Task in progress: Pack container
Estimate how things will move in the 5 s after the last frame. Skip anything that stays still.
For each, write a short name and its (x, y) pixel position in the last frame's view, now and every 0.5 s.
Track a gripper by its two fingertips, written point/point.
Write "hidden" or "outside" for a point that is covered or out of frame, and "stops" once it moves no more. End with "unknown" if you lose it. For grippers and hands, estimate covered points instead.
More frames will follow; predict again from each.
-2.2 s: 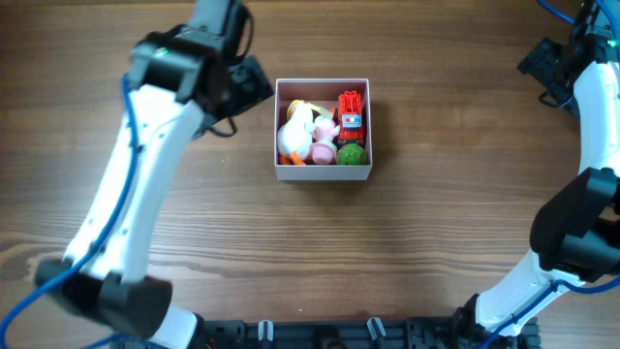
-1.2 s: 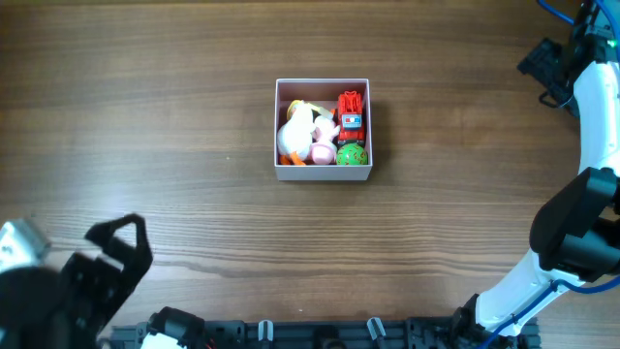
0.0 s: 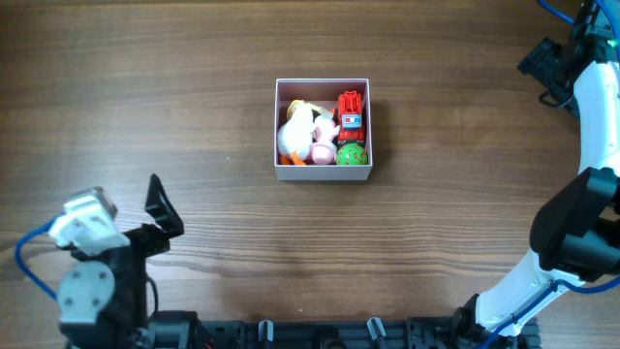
robot's left gripper: (96, 192)/(157, 175) (135, 177)/(194, 179) (131, 185)/(187, 180) (147, 189)/(196, 182) stops

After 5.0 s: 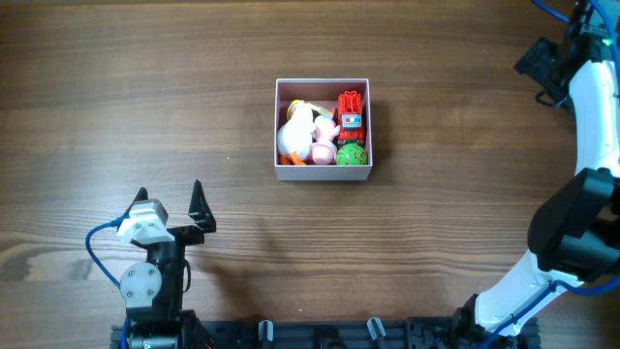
robot's right gripper: (530, 65)/(570, 94) outside (565, 26)/outside (496, 145)/(570, 141) (470, 172)/(537, 164) (446, 178)/(506, 167) (439, 183)/(494, 172) stops

